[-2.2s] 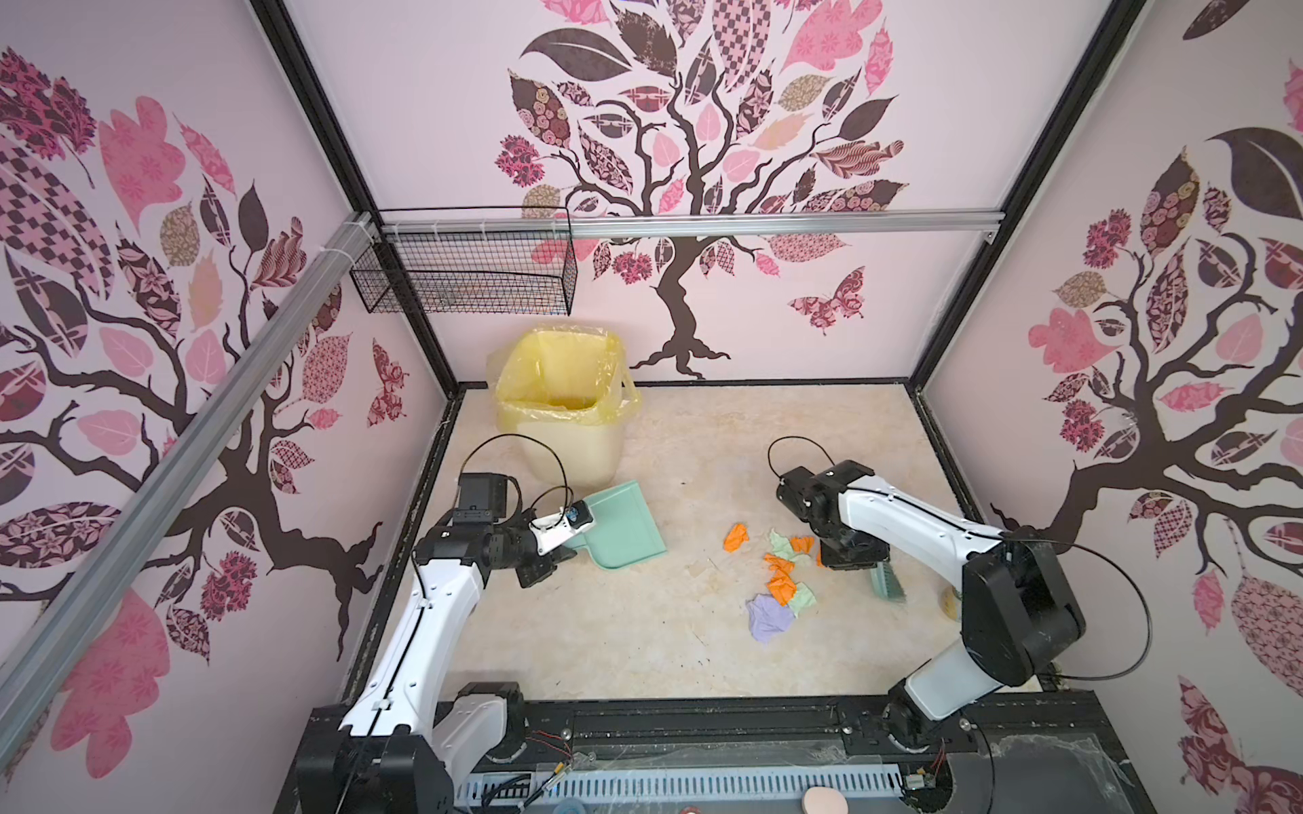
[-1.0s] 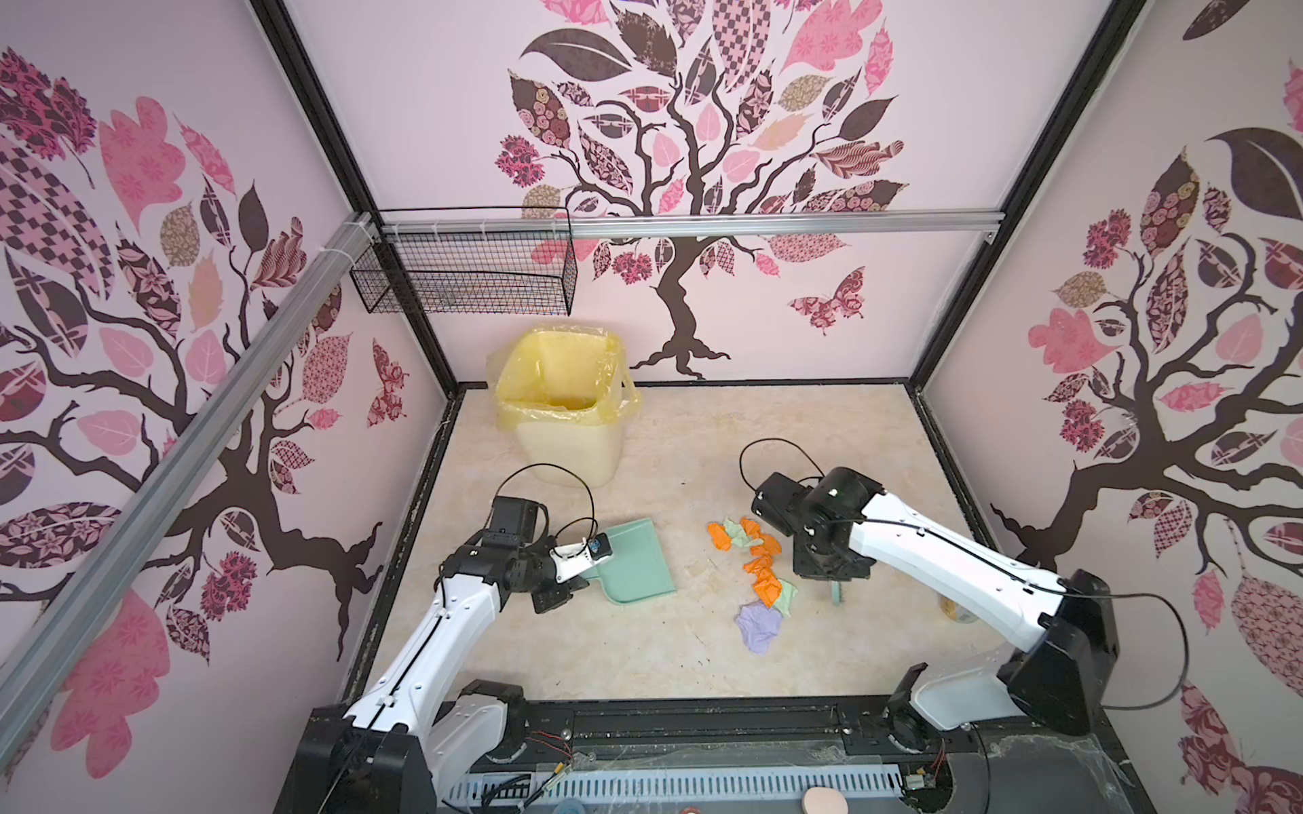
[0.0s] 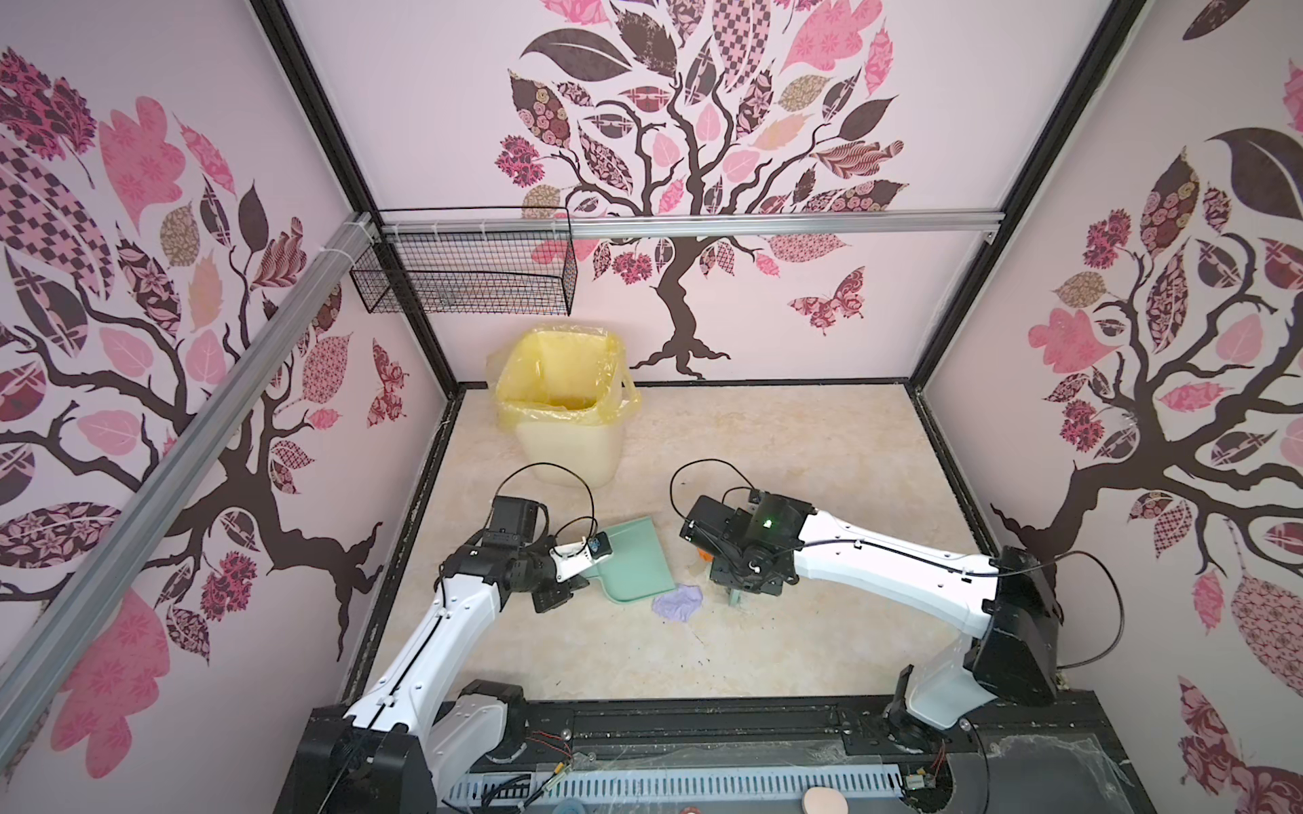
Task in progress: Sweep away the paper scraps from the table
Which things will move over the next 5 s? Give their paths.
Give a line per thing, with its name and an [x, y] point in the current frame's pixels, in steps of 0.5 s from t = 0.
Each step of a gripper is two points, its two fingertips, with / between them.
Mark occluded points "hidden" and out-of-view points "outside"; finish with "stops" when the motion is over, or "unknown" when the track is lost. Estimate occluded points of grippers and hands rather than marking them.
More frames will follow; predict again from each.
green dustpan: [627, 562] [615, 572] [597, 593] [599, 612] [604, 603] [614, 585] [625, 580] [632, 575] stops
green hand brush: [737, 582] [726, 580] [698, 593] [697, 570] [729, 523] [790, 494] [806, 511] [767, 529] [725, 549] [689, 549] [711, 540]
purple paper scrap: [678, 602] [671, 601] [664, 602] [666, 583] [673, 568] [678, 566] [682, 560] [687, 556] [679, 555] [660, 554] [660, 554]
orange paper scrap: hidden hidden hidden hidden hidden [719, 529] [719, 529] [708, 529] [681, 524] [655, 513] [654, 513]
orange paper scrap: hidden hidden hidden [759, 545] [759, 545] [759, 545] [759, 545] [750, 565] [738, 600] [735, 621] [735, 621]
orange paper scrap: [708, 554] [706, 551] hidden hidden hidden [711, 549] [715, 548] [722, 556] [718, 577] [696, 594] [685, 594]
light green paper scrap: hidden [711, 572] hidden [715, 570] [715, 570] [715, 570] [717, 569] [715, 574] [700, 588] [681, 606] [683, 622]
robot's left gripper: [580, 569]/[584, 582] [566, 568]/[570, 582] [546, 587]/[549, 602] [552, 626]/[553, 642] [562, 605]/[564, 619] [574, 586]/[576, 600] [584, 578]/[586, 592] [592, 577]/[594, 590] stops
robot's right gripper: [737, 573]/[743, 575] [734, 572]/[741, 571] [702, 594]/[707, 591] [703, 570]/[707, 567] [709, 544]/[713, 541] [815, 481]/[821, 480] [802, 496]/[807, 493] [755, 527]/[760, 524] [715, 546]/[720, 543] [682, 542]/[687, 540] [696, 518]/[701, 516]

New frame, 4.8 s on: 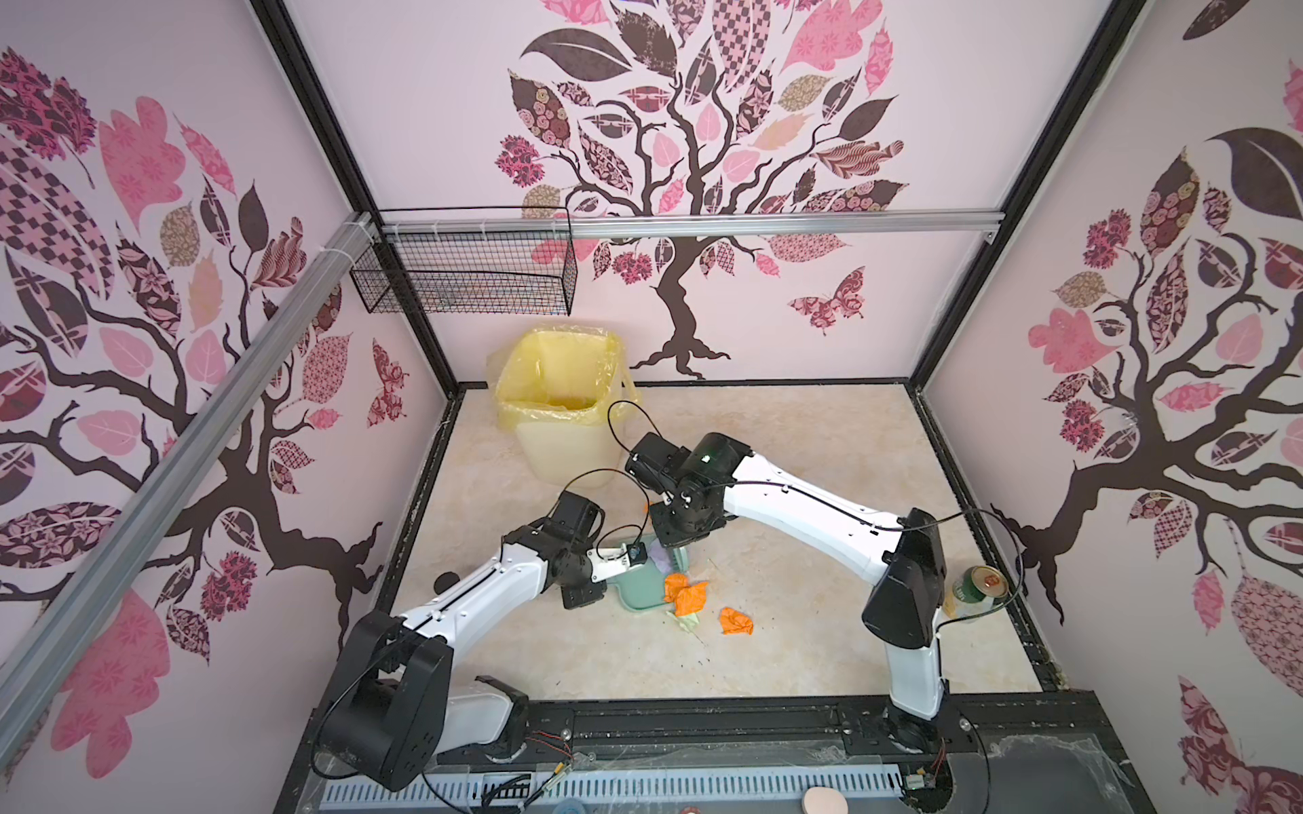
green dustpan: [639, 572] [631, 579] [618, 586] [612, 594] [620, 601] [619, 596] [599, 590] [578, 584] [566, 580] [559, 577] [565, 564]
green hand brush: [678, 543] [755, 546] [742, 598] [712, 620] [672, 602] [673, 577] [695, 534] [718, 491] [724, 476] [720, 480] [698, 501]
purple paper scrap: [658, 554] [661, 555] [646, 563] [634, 572] [627, 576] [625, 567] [619, 556] [613, 544] stops
orange paper scrap: [735, 621] [735, 621] hidden hidden [645, 619] [627, 612] [608, 605] [588, 599] [577, 594] [571, 589] [578, 576]
orange paper scrap: [686, 594] [683, 594] [676, 594] [663, 598] [639, 602] [622, 595] [603, 588] [584, 581] [572, 575] [565, 571] [573, 558]
light green paper scrap: [684, 619] [682, 627] [682, 625] [662, 623] [624, 622] [607, 616] [586, 610] [566, 605] [554, 600] [549, 597] [557, 584]
robot's left gripper: [598, 575]/[600, 589] [591, 582]/[593, 596] [566, 577]/[568, 591] [562, 596]/[562, 610] [577, 601]/[576, 616] [581, 594]/[582, 608] [569, 594]/[573, 608] [530, 604]/[535, 617] [513, 590]/[519, 603] [507, 589]/[513, 601] [514, 571]/[519, 583]
robot's right gripper: [676, 536]/[681, 534] [775, 554]/[781, 553] [766, 618]/[773, 617] [701, 606]/[706, 605] [660, 592]/[666, 592] [681, 586]/[687, 585] [739, 497]/[745, 496] [729, 465]/[734, 462] [722, 470]/[726, 467] [716, 471]/[720, 468] [697, 488]/[701, 485]

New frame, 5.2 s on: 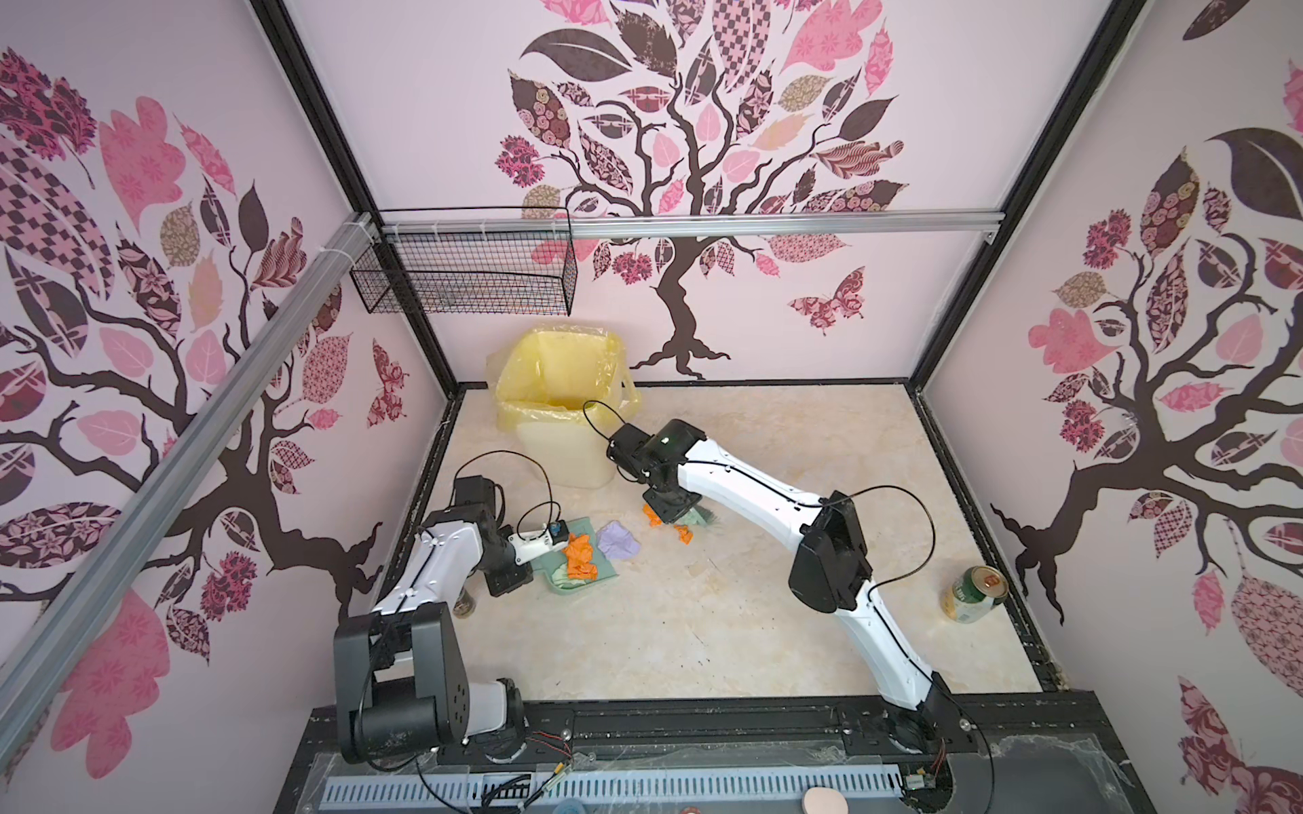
green dustpan: [568, 558] [582, 554] [621, 549] [627, 547] [645, 533] [641, 519] [607, 462] [572, 405] [541, 370] [540, 363] [540, 354]
green hand brush: [688, 511] [672, 527] [645, 539] [647, 533] [684, 507] [794, 505] [788, 509] [782, 513] [779, 522] stops
purple paper scrap: [617, 539] [631, 537] [629, 545] [633, 545] [643, 535] [637, 521] [602, 464] [566, 407] [531, 372] [542, 375] hidden
orange paper scrap: [654, 515] [633, 517] hidden hidden [645, 523] [639, 505] [604, 450] [568, 394] [533, 360] [545, 366] hidden
small orange paper scrap: [684, 533] [672, 543] [649, 564] [651, 570] [674, 551] [674, 541] [640, 484] [606, 426] [576, 389] [570, 387] hidden
orange paper scrap: [582, 570] [597, 566] [623, 568] [631, 570] [649, 554] [645, 541] [611, 485] [576, 428] [543, 390] stops
orange paper scrap: [578, 551] [592, 549] [607, 560] [615, 560] [631, 547] [625, 533] [588, 476] [550, 418] [519, 382] [525, 379] [528, 377]
light green paper scrap: [682, 515] hidden hidden hidden [664, 529] [660, 515] [626, 459] [592, 403] [557, 368] [564, 372] hidden
light green paper scrap: [562, 578] [576, 574] [605, 574] [615, 572] [635, 560] [631, 547] [595, 491] [558, 434] [527, 399] hidden hidden
robot's left gripper: [523, 566]/[527, 578] [538, 562]/[541, 574] [568, 555]/[570, 568] [582, 555]/[585, 567] [601, 546]/[605, 558] [591, 528]/[595, 541] [547, 470]/[551, 484] [514, 409]/[519, 423] [478, 382]/[484, 394] [491, 366]/[494, 380] [484, 339]/[483, 354]
robot's right gripper: [683, 502]/[687, 498] [665, 520]/[670, 517] [646, 538]/[650, 535] [649, 528]/[654, 525] [688, 501]/[694, 499] [794, 500]/[801, 499] [785, 512]/[791, 511] [782, 517]/[788, 516] [779, 526]/[785, 525] stops

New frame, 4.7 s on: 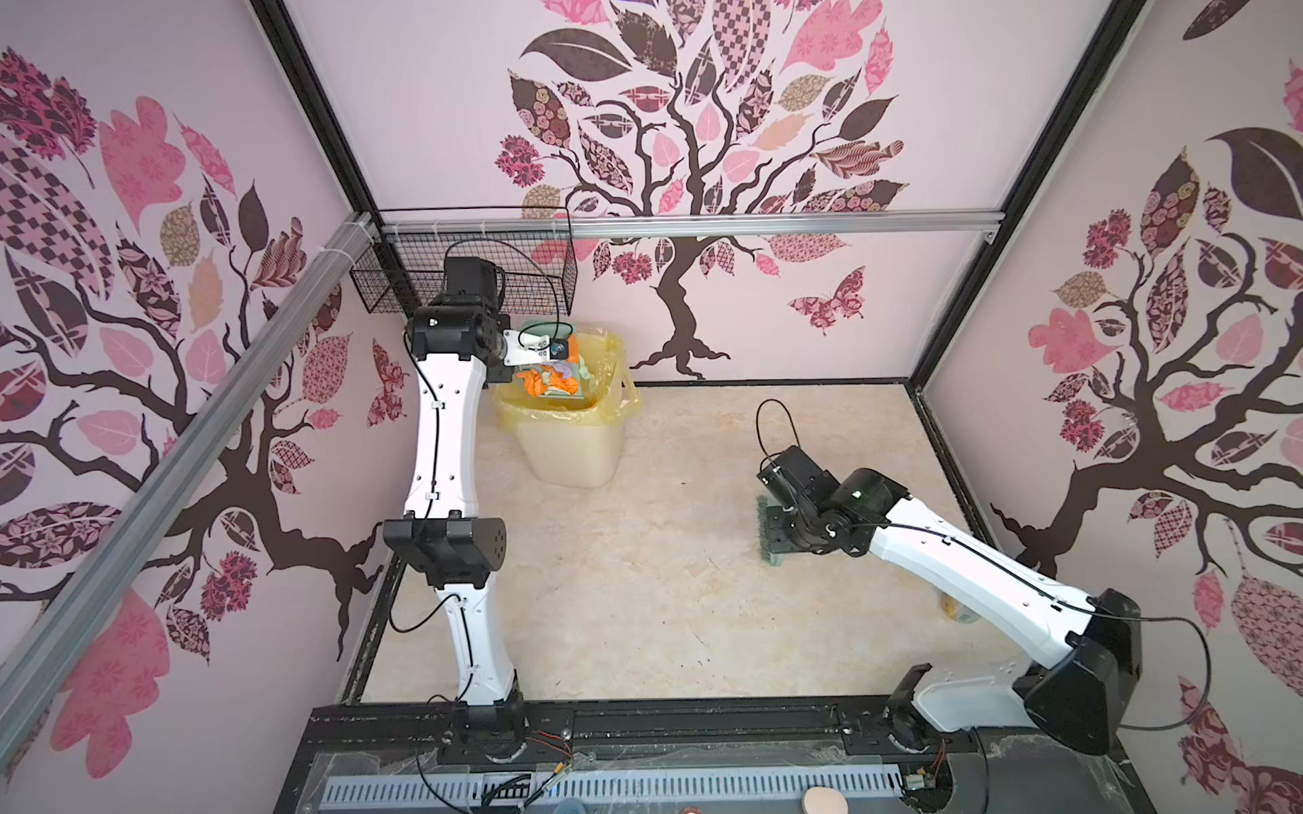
green dustpan: [542, 358] [538, 351] [548, 357] [573, 379] [610, 434] [657, 552] stops
green hand brush: [778, 529] [776, 531] [774, 530] [776, 521] [782, 508] [791, 495] [786, 498] [777, 506] stops
robot's left gripper: [490, 347]/[491, 362] [485, 334]/[483, 349] [507, 349]/[502, 363] [495, 288]/[496, 305] [557, 456]/[562, 472] [613, 555]/[617, 569] [620, 562]/[624, 574] [618, 549]/[631, 585] [539, 513]/[565, 539] [535, 536]/[561, 561] [536, 540]/[562, 564]
robot's right gripper: [779, 534]/[785, 534] [779, 536]/[785, 536] [778, 535]/[784, 535] [778, 537]/[784, 536] [784, 502]/[790, 502] [798, 485]/[804, 484] [797, 487]/[803, 485] [790, 491]/[796, 488] [777, 498]/[780, 494] [771, 513]/[774, 509] [763, 536]/[771, 519]

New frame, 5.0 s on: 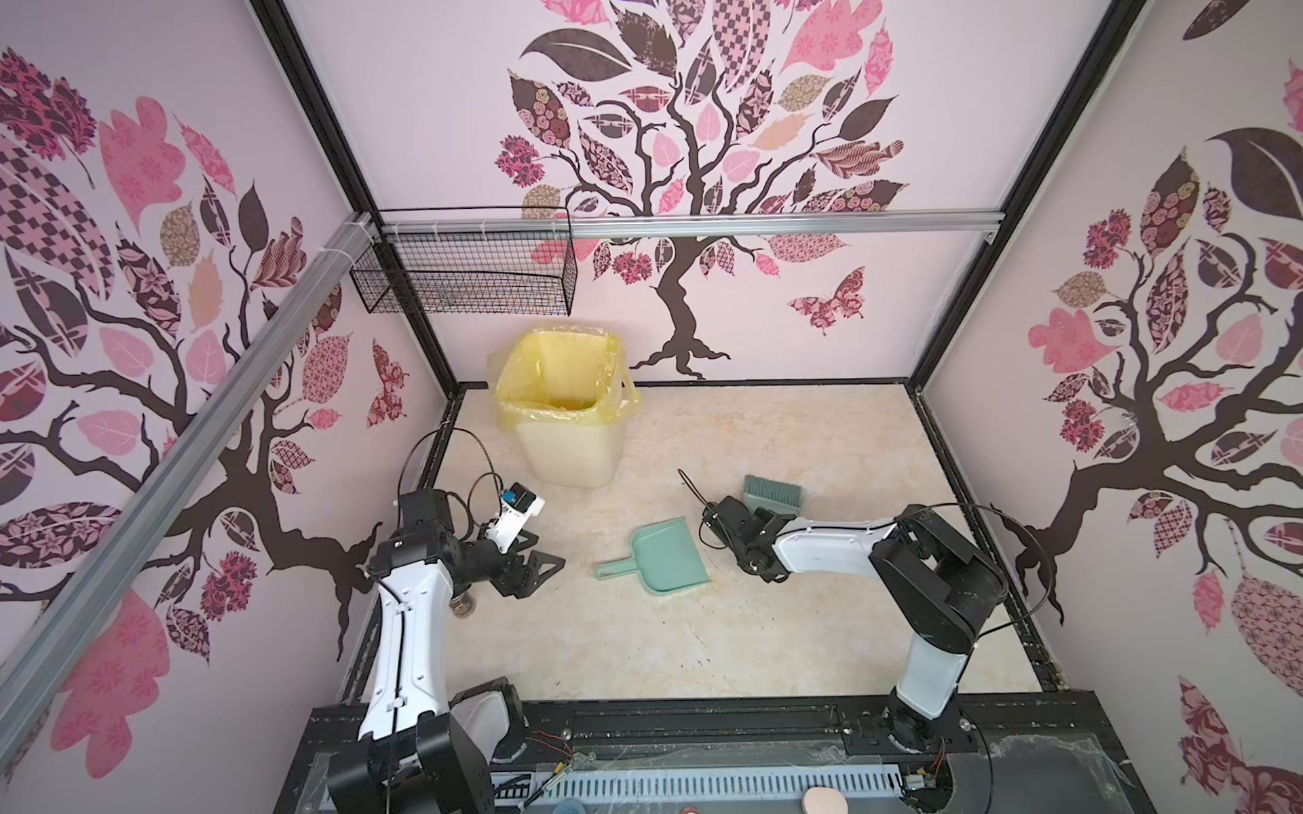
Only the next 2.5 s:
robot's left gripper: [536, 540]/[562, 564] [540, 542]/[564, 564] [510, 500]/[543, 506] [496, 490]/[539, 485] stops
robot's right gripper: [763, 536]/[771, 519] [746, 569]/[765, 538] [783, 476]/[820, 466] [844, 490]/[894, 497] [847, 478]/[899, 486] [839, 481]/[890, 491]

